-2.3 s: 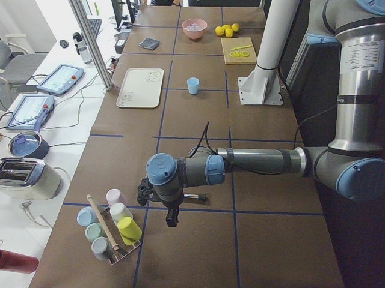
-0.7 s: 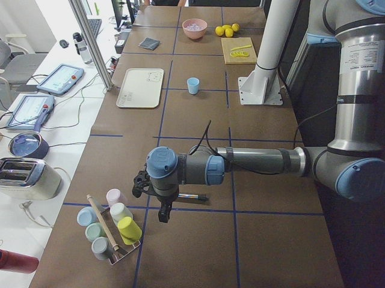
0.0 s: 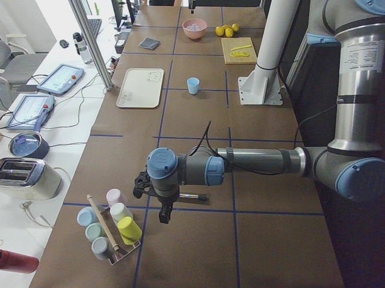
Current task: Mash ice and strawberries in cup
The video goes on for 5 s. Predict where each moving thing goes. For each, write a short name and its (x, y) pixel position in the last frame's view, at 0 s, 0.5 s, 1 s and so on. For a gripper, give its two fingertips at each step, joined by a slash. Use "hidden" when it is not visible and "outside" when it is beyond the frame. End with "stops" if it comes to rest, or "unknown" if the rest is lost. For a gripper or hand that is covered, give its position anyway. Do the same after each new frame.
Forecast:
robot's left gripper: (168, 218)/(174, 196) (168, 218)/(174, 195) (168, 217)/(174, 195) (168, 217)/(174, 195) (167, 216)/(173, 194) (167, 216)/(173, 194) (167, 216)/(173, 194) (167, 215)/(174, 193) (168, 212)/(174, 190) (168, 212)/(174, 189) (171, 210)/(177, 188)
robot's right gripper: (192, 15)/(190, 10) (192, 22)/(190, 18) (193, 24)/(191, 21) (194, 26)/(192, 23) (195, 26)/(193, 23) (195, 27)/(193, 24) (196, 28)/(194, 25) (196, 28)/(194, 26) (196, 28)/(194, 26) (194, 25)/(194, 24) (195, 16)/(194, 15)

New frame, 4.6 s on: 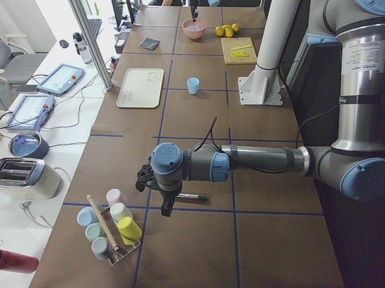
clear ice cube: (194, 22) (193, 26) (192, 30) (192, 38) (197, 65) (197, 70) (196, 76) hidden hidden hidden hidden
robot's right gripper: (194, 23)/(194, 22) (194, 14)/(194, 13) (188, 15)/(188, 14) (193, 40)/(193, 39) (197, 65)/(197, 63) (194, 75)/(194, 73) (195, 79)/(195, 77) (196, 80)/(196, 77) (196, 81)/(196, 75) (194, 77)/(194, 70) (193, 50)/(192, 43)

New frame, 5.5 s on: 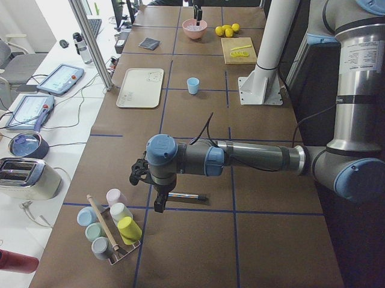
robot's left gripper: (163, 208)/(170, 186) (160, 206)/(167, 185) (160, 204)/(166, 183) (159, 203)/(166, 182) (160, 203)/(166, 181) (160, 203)/(166, 181) (160, 203)/(166, 181) (160, 203)/(167, 181) (160, 203)/(167, 181) stops
robot's right gripper: (198, 27)/(195, 21) (199, 20)/(195, 14) (199, 24)/(196, 19) (199, 27)/(196, 23) (198, 28)/(196, 24) (197, 29)/(195, 26) (197, 29)/(196, 26) stops

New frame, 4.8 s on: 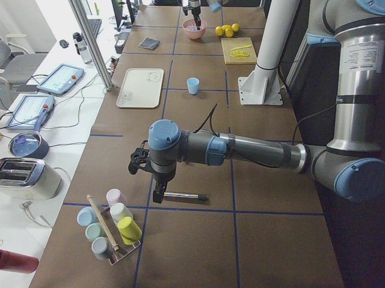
robot's right gripper: (199, 31)/(197, 28) (198, 30)/(198, 29) (201, 22)/(200, 21) (193, 19)/(192, 17) (189, 33)/(188, 32) (192, 64)/(192, 62) (193, 80)/(193, 77) (194, 82)/(194, 79) (194, 82)/(194, 79) (193, 82)/(193, 75) (189, 63)/(190, 56)

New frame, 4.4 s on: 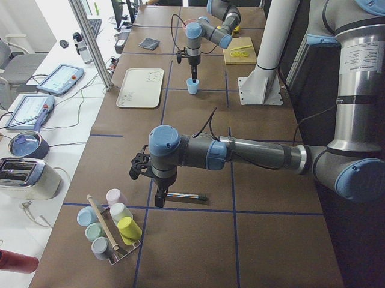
robot's right gripper: (194, 83)/(194, 76) (190, 71)/(190, 63) (190, 43)/(190, 36) (192, 29)/(190, 22) (193, 24)/(190, 18) (195, 23)/(192, 17) (195, 26)/(192, 21) (194, 28)/(192, 23) (193, 29)/(190, 25) stops

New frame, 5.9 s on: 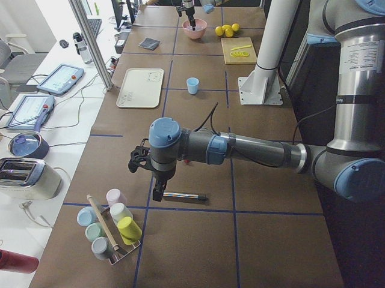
robot's right gripper: (194, 31)/(192, 27) (194, 31)/(192, 28) (194, 31)/(192, 28) (193, 30)/(191, 27) (193, 30)/(191, 27) (193, 29)/(192, 27) (195, 27)/(194, 25) (193, 18)/(192, 17) (192, 32)/(191, 31) (198, 64)/(198, 62) (197, 78)/(198, 76)

